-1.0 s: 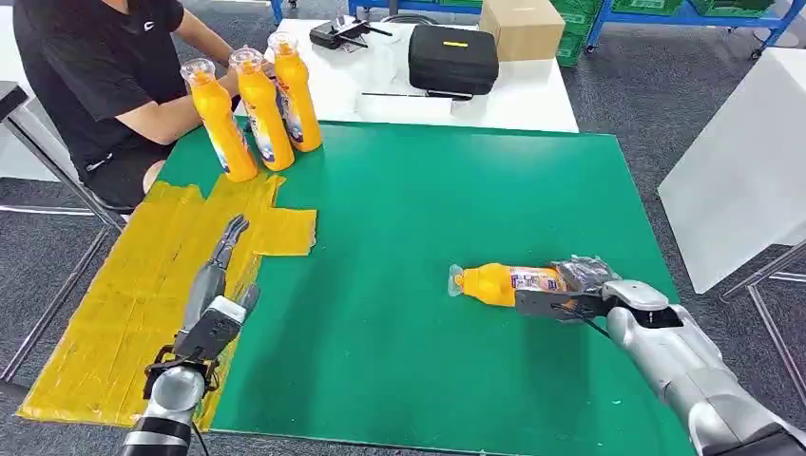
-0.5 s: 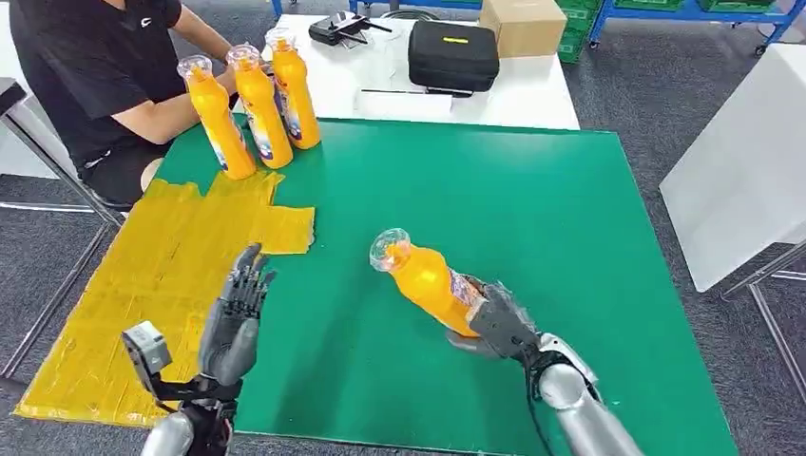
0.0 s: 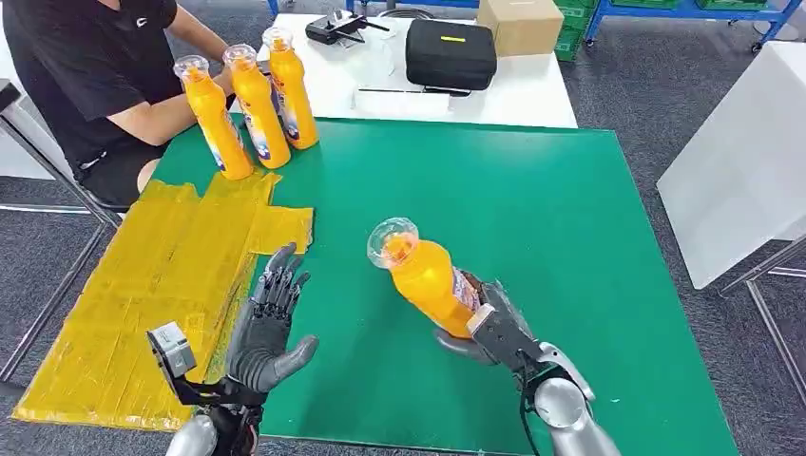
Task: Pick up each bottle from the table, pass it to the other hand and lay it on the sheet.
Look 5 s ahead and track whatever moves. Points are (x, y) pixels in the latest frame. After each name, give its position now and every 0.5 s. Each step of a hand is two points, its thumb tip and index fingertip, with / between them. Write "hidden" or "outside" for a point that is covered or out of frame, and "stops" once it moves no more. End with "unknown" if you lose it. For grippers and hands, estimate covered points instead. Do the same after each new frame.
orange juice bottle: (435, 285) (394, 290) (349, 304) (301, 324) (289, 334) (277, 344) (263, 339) (236, 312) (230, 306) (230, 316) (224, 307)
left robot hand: (312, 341)/(293, 246) (326, 339)/(302, 241) (333, 342)/(310, 243) (339, 353)/(315, 258) (330, 362)/(307, 281) (322, 372)/(299, 305) (311, 363)/(287, 303) (261, 345)/(249, 273) (247, 336)/(246, 275) (243, 338)/(247, 285) (241, 326)/(243, 276)
right robot hand: (438, 334)/(461, 273) (404, 338)/(419, 271) (372, 349)/(377, 281) (338, 365)/(333, 297) (325, 375)/(323, 307) (312, 385)/(313, 317) (305, 405)/(302, 307) (328, 377)/(338, 257) (351, 351)/(370, 225) (374, 340)/(393, 218) (375, 343)/(389, 220)

